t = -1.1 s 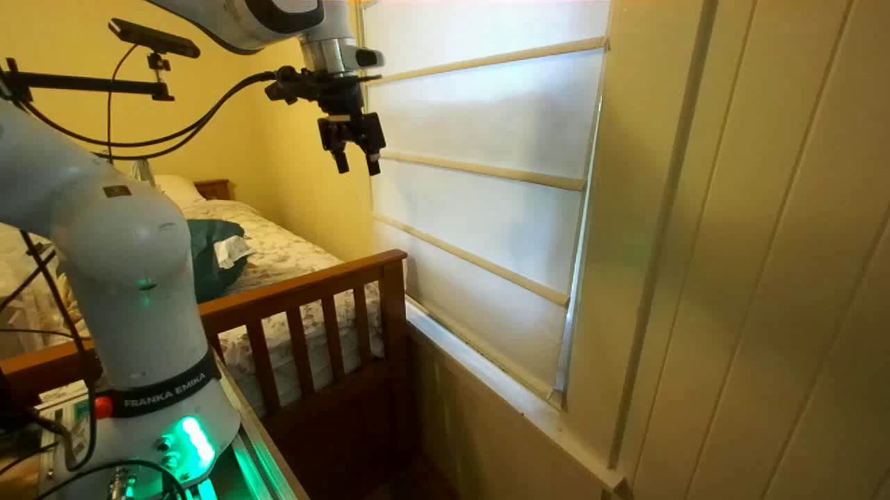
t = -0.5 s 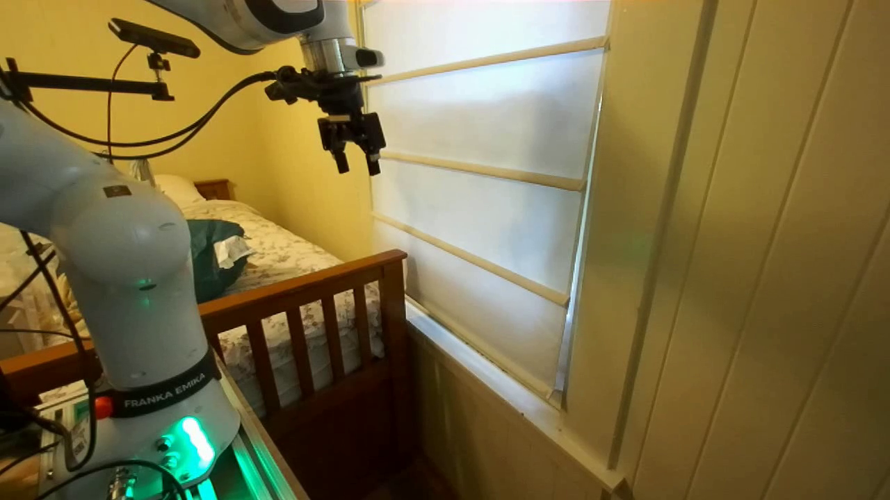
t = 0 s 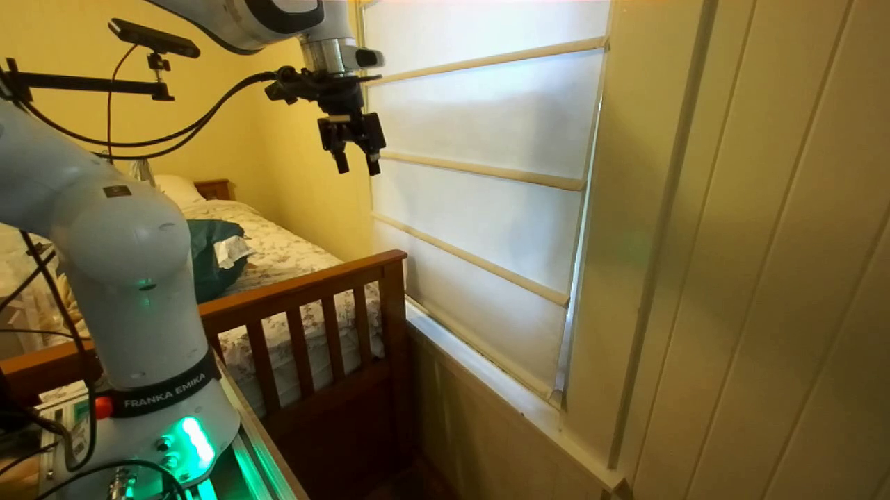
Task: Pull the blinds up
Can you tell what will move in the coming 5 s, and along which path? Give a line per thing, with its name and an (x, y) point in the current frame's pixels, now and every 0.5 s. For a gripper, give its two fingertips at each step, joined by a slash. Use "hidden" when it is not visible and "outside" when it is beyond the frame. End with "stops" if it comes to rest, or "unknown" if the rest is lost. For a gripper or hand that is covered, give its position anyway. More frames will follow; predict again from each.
gripper: (375, 173)/(347, 171) (419, 124)/(388, 133) outside/(466, 10) outside outside outside outside outside outside outside (548, 58)/(547, 58)

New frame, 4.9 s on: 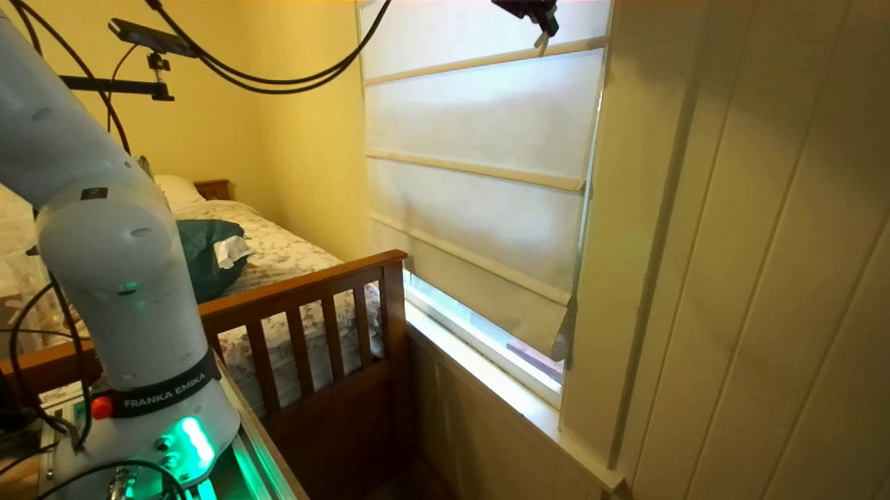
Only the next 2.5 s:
white Roman blind: (480, 157) (481, 144) (481, 133) stops
blind pull cord with tassels: (545, 35) (537, 80) (526, 110) (532, 93) (551, 96) (552, 97)
gripper: (554, 34)/(553, 34) (535, 119)/(534, 119) (512, 194)/(512, 194) (506, 208)/(499, 207) (499, 209)/(472, 204) (457, 151)/(429, 152)

